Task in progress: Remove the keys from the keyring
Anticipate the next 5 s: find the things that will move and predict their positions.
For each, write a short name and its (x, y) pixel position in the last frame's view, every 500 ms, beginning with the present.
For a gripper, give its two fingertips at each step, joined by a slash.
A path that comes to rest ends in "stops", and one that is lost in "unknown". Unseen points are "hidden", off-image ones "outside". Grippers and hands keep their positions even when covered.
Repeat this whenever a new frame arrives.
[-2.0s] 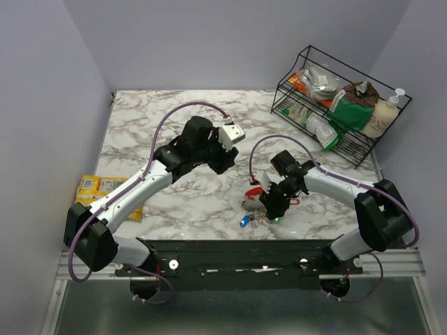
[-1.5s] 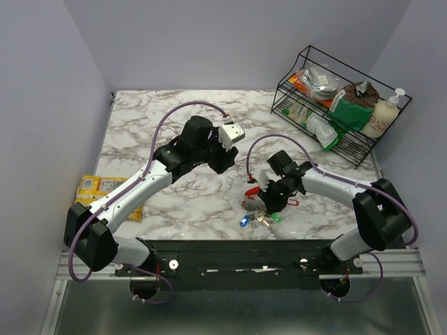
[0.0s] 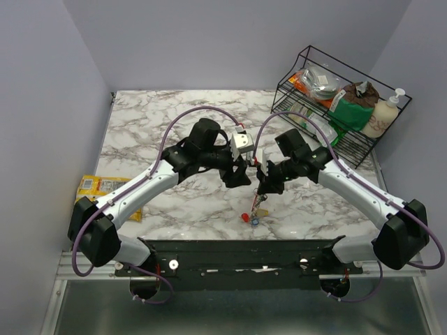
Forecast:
red-handled metal keyring with tagged keys: (256, 206) (256, 208) (256, 210) (255, 210) (255, 210) (256, 209) (257, 209) (258, 208) (252, 197) (250, 188) (257, 185)
robot's left gripper: (247, 167)/(252, 183) (252, 169)/(255, 185) (250, 176)/(253, 192) (249, 174)/(252, 191) (248, 175)/(252, 191) (247, 176)/(250, 192) (247, 175)/(251, 192) (248, 176)/(251, 193) (251, 179)/(255, 196) (252, 171)/(257, 189) (255, 166)/(260, 184)
robot's right gripper: (257, 193)/(257, 193) (259, 193)/(259, 193) (270, 212)/(270, 203) (270, 215)/(271, 206) (268, 207)/(271, 197) (265, 204)/(267, 197) (265, 201)/(265, 201) (263, 194)/(263, 194) (260, 178)/(260, 178) (262, 176)/(262, 176) (264, 175)/(264, 175)

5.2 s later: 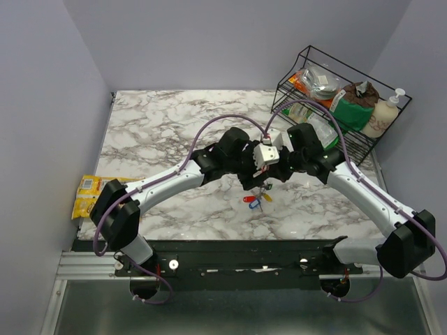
red-handled metal keyring with tagged keys: (261, 184) (264, 181) (267, 175) (267, 160) (266, 161) (266, 160) (268, 157) (269, 154) (267, 152) stops
key with green tag: (268, 187) (272, 185) (272, 180) (269, 170) (269, 169) (270, 169) (269, 168) (266, 166) (264, 163) (264, 161) (263, 159)
robot's left gripper: (257, 164)/(263, 183) (264, 161)/(269, 180) (268, 155)/(273, 177) (248, 162)/(255, 182) (252, 163)/(259, 183) (257, 164)/(261, 175) (262, 165)/(262, 166) (259, 164)/(259, 165) (256, 163)/(257, 163) (257, 161)/(257, 161) (257, 157)/(257, 157)
robot's right gripper: (267, 175)/(267, 175) (272, 172)/(272, 172) (274, 166)/(274, 166) (274, 152)/(274, 152) (274, 151)/(274, 151) (273, 152)/(273, 152) (274, 154)/(274, 154) (274, 156)/(279, 149) (271, 172)/(275, 161) (261, 176)/(263, 167) (260, 171)/(261, 166)

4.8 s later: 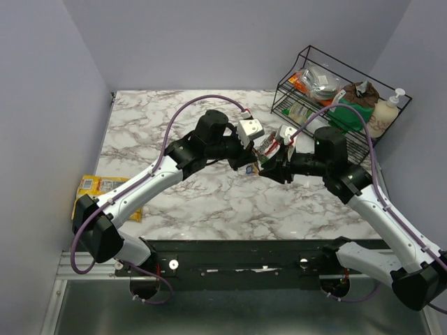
red-handled metal keyring with tagged keys: (265, 149) (267, 148) (269, 146) (269, 145) (270, 145) (269, 145) (269, 146) (270, 145) (271, 144) stops
robot's right gripper: (259, 173)/(261, 167) (261, 167)/(262, 163) (259, 166)/(259, 165) (259, 163)/(259, 163) (259, 167)/(262, 158) (264, 169)/(266, 156) (267, 168)/(269, 156) (268, 164)/(270, 152) (265, 160)/(267, 151) (262, 161)/(264, 154) (262, 157)/(263, 154)

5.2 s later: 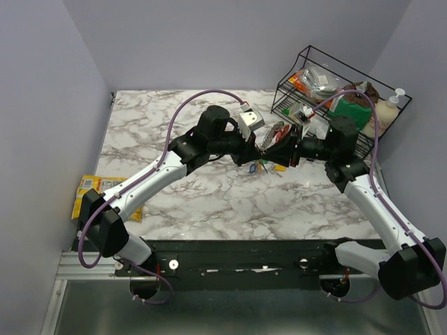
red-handled metal keyring with tagged keys: (272, 142) (272, 141) (272, 141) (271, 144) (267, 149) (265, 156) (271, 172) (262, 185) (252, 201) (250, 205) (251, 206)
key with green tag: (264, 161) (265, 161) (267, 160) (272, 158) (278, 160) (286, 166) (291, 173) (281, 185) (273, 194) hidden hidden
robot's left gripper: (261, 156)/(262, 156) (261, 155)/(262, 156) (261, 154)/(261, 154) (256, 151)/(256, 151) (254, 153)/(254, 153) (253, 146)/(257, 154) (251, 143)/(260, 162) (256, 149)/(262, 171) (262, 172)/(259, 194) (261, 182)/(255, 202) (260, 188)/(257, 196)
robot's right gripper: (262, 156)/(263, 154) (259, 158)/(261, 153) (262, 153)/(262, 153) (266, 148)/(266, 148) (271, 155)/(271, 155) (278, 160)/(278, 160) (282, 171)/(282, 171) (270, 188)/(270, 188) (262, 195)/(262, 195) (260, 201)/(260, 201) (260, 202)/(260, 202)

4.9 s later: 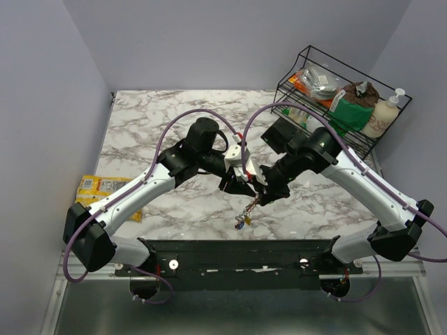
red-handled metal keyring with tagged keys: (251, 207) (251, 205) (252, 201) (256, 203) (254, 200) (258, 199) (260, 194) (263, 195) (265, 195) (265, 196) (259, 196)
robot's left gripper: (260, 187)/(257, 196) (260, 187)/(257, 197) (263, 186)/(259, 197) (265, 188)/(258, 201) (265, 187)/(258, 201) (265, 188)/(260, 197) (265, 189)/(260, 198) (266, 186)/(264, 193) (267, 186)/(267, 186) (267, 184)/(267, 184) (264, 187)/(264, 187)
robot's right gripper: (260, 202)/(260, 202) (262, 200)/(262, 200) (263, 197)/(263, 197) (266, 199)/(266, 199) (264, 198)/(264, 198) (268, 198)/(268, 198) (269, 192)/(269, 192) (269, 188)/(269, 188) (271, 186)/(271, 186) (272, 186)/(272, 186) (274, 181)/(274, 167)

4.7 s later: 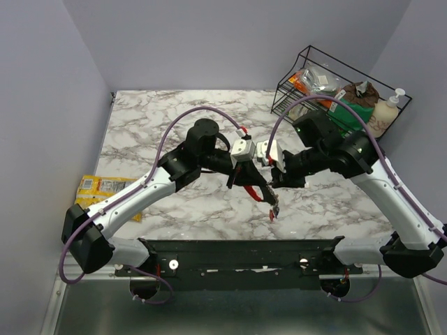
red-handled metal keyring with tagged keys: (265, 197) (257, 197) (258, 200) (257, 196) (259, 194) (258, 193) (257, 196) (258, 195) (261, 191) (265, 185) (268, 183)
robot's right gripper: (272, 187)/(272, 183) (273, 188)/(273, 174) (269, 196)/(269, 185) (266, 192)/(265, 182) (264, 202)/(262, 191) (262, 203)/(259, 192) (261, 199)/(260, 196) (263, 197)/(263, 197) (271, 191)/(271, 191) (280, 174)/(280, 174) (279, 173)/(279, 173)

